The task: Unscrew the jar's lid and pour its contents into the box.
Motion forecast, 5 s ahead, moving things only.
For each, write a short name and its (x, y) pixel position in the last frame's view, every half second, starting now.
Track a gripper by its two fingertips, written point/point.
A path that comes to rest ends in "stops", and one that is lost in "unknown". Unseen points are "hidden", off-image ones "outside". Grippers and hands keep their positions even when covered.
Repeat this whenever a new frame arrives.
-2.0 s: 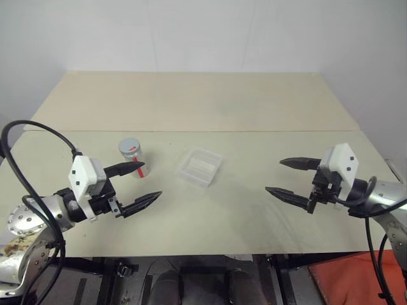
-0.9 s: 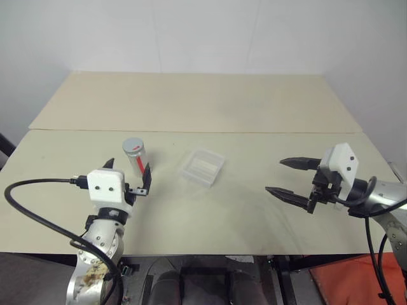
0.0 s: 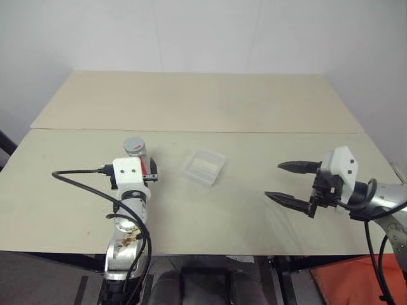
silver jar with red stripe: (135, 159) (135, 159) (137, 159) (143, 157) (138, 145) (146, 161) (189, 166) (197, 169) (201, 172) (201, 179) (191, 177)
gray lid with red mark: (132, 146) (132, 146) (133, 146) (139, 144) (134, 131) (142, 146) (186, 152) (196, 155) (200, 159) (200, 166) (189, 165)
left gripper: (121, 159)/(151, 157) (124, 154)/(154, 152) (127, 151)/(155, 149) (134, 147)/(153, 146) (128, 134)/(146, 131) (146, 146)/(159, 159) (191, 151)/(200, 168) (199, 154)/(206, 173) (204, 157)/(210, 178) (206, 163)/(210, 187) (195, 161)/(200, 184)
right gripper: (277, 166)/(265, 193) (278, 166)/(265, 194) (278, 167)/(265, 195) (279, 168)/(266, 196) (279, 168)/(266, 197) (263, 156)/(252, 186) (213, 133)/(205, 164) (198, 139)/(189, 165) (193, 147)/(193, 172) (195, 152)/(203, 182) (201, 143)/(206, 181)

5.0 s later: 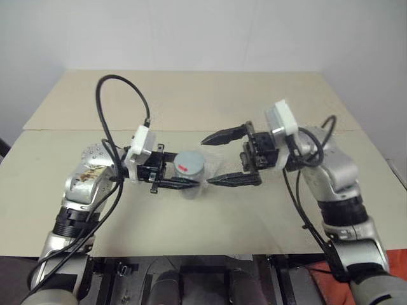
silver jar with red stripe: (191, 177) (188, 174) (186, 170) (184, 172) (191, 166) (196, 164) (191, 164) (189, 165) (192, 163) (190, 162) (189, 163)
gray lid with red mark: (189, 165) (186, 161) (184, 157) (182, 158) (189, 152) (195, 149) (188, 149) (186, 150) (190, 147) (189, 147) (187, 147)
left gripper: (195, 161)/(200, 184) (193, 158)/(198, 179) (190, 156)/(196, 174) (188, 156)/(195, 176) (194, 151)/(201, 169) (199, 148)/(206, 167) (193, 149)/(201, 166) stops
right gripper: (201, 143)/(206, 181) (200, 140)/(199, 175) (200, 137)/(192, 169) (219, 125)/(204, 151) (211, 129)/(199, 159) (191, 130)/(178, 158) (199, 130)/(187, 159) (205, 129)/(194, 159) (187, 126)/(175, 156) (195, 128)/(184, 157) (205, 130)/(192, 159)

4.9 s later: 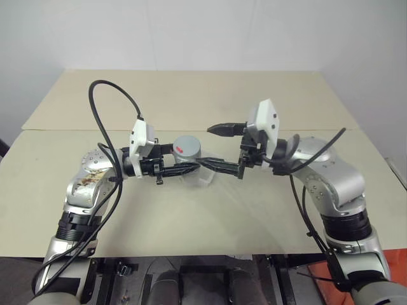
silver jar with red stripe: (189, 163) (189, 163) (189, 163) (189, 163) (188, 165) (180, 164) (175, 156) (160, 118) (196, 119) (198, 135) (191, 122)
gray lid with red mark: (187, 147) (187, 147) (187, 147) (188, 147) (186, 148) (229, 144) (248, 167) (247, 175) stops
left gripper: (191, 147)/(200, 165) (191, 147)/(200, 165) (191, 147)/(200, 165) (191, 147)/(200, 165) (190, 150)/(199, 168) (182, 151)/(191, 168) (175, 141)/(186, 158) (155, 103)/(170, 118) (201, 121)/(212, 119) (204, 139)/(212, 141) (192, 123)/(205, 119)
right gripper: (207, 130)/(195, 159) (196, 128)/(183, 157) (190, 130)/(178, 158) (186, 132)/(174, 159) (183, 135)/(174, 156) (228, 134)/(216, 148) (245, 158)/(234, 169) (261, 158)/(247, 179) (258, 151)/(244, 172) (256, 143)/(241, 164) (253, 144)/(238, 164)

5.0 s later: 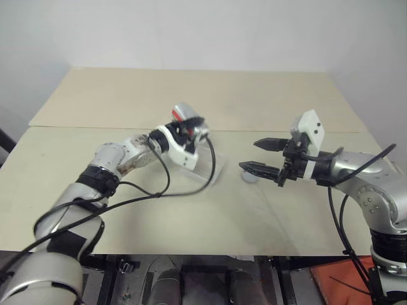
silver jar with red stripe: (191, 122) (176, 124) (173, 119) (196, 132) (205, 140) (204, 135) (200, 112) (167, 116) (158, 125) (185, 128) (211, 133)
left gripper: (192, 123)/(205, 119) (169, 117)/(187, 120) (174, 120)/(184, 111) (200, 136)/(208, 135) (209, 144)/(217, 147) (209, 139)/(218, 140) (203, 114)/(214, 107) (159, 106)/(179, 110) (151, 119)/(169, 123) (188, 130)/(198, 131) (215, 138)/(223, 140)
right gripper: (253, 144)/(238, 164) (252, 144)/(237, 164) (252, 144)/(237, 163) (251, 143)/(236, 163) (250, 143)/(234, 163) (248, 142)/(232, 162) (248, 142)/(233, 163) (249, 142)/(235, 163) (249, 142)/(235, 163) (248, 141)/(233, 161) (245, 140)/(230, 159)

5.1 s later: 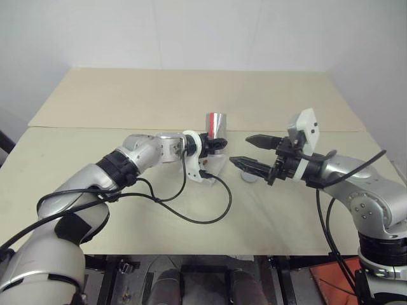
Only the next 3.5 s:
silver jar with red stripe: (216, 135) (197, 124) (178, 125) (168, 148) (167, 151) stops
left gripper: (219, 140)/(227, 142) (201, 125)/(212, 123) (172, 119)/(191, 125) (159, 138)/(180, 142) (157, 143)/(182, 154) (154, 153)/(176, 169) (145, 151)/(163, 177) (142, 152)/(158, 181)
right gripper: (245, 139)/(229, 158) (246, 139)/(230, 158) (250, 139)/(235, 157) (254, 137)/(238, 156) (254, 138)/(238, 156) (256, 140)/(241, 159) (265, 148)/(253, 168) (272, 151)/(260, 173)

